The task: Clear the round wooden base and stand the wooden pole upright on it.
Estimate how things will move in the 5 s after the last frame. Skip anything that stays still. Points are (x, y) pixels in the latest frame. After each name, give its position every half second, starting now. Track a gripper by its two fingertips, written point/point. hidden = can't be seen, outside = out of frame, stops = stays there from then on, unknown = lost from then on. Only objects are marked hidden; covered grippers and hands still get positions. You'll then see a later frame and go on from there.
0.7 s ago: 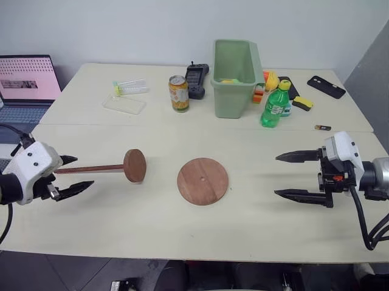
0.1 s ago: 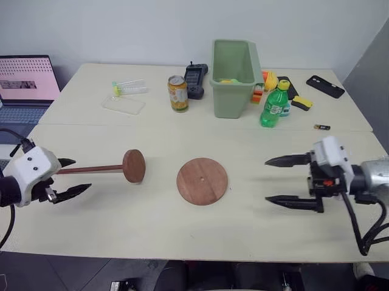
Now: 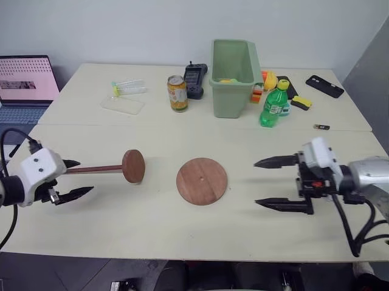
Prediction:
wooden pole with round disc top: (111, 167) (111, 167) (111, 167) (111, 166) (113, 159) (117, 142) (154, 117) (192, 107) (209, 109) (209, 114) (209, 116)
left gripper: (81, 164)/(94, 187) (100, 159)/(106, 182) (116, 155)/(115, 178) (118, 160)/(119, 173) (121, 156)/(122, 164) (125, 141)/(127, 149) (162, 120)/(165, 125) (200, 111)/(205, 116) (218, 113)/(222, 117) (218, 118)/(222, 122) (218, 120)/(222, 124)
right gripper: (253, 165)/(255, 201) (240, 168)/(242, 207) (229, 171)/(230, 210) (229, 167)/(230, 207) (230, 163)/(230, 203) (233, 158)/(233, 198) (239, 161)/(234, 199) (241, 166)/(231, 201) (241, 168)/(230, 202) stops

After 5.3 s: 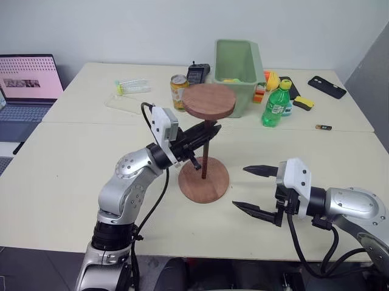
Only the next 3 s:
wooden pole with round disc top: (208, 117) (211, 118) (206, 120) (203, 123) (206, 127) (206, 126) (203, 126)
left gripper: (218, 121)/(222, 126) (219, 122)/(223, 126) (212, 132)/(216, 137) (205, 144)/(211, 150) (203, 152)/(212, 165) (195, 151)/(204, 170) (160, 161)/(167, 180)
right gripper: (243, 169)/(232, 202) (243, 169)/(232, 202) (243, 169)/(232, 201) (242, 169)/(231, 201) (241, 169)/(230, 201) (246, 168)/(234, 200) (265, 161)/(255, 190)

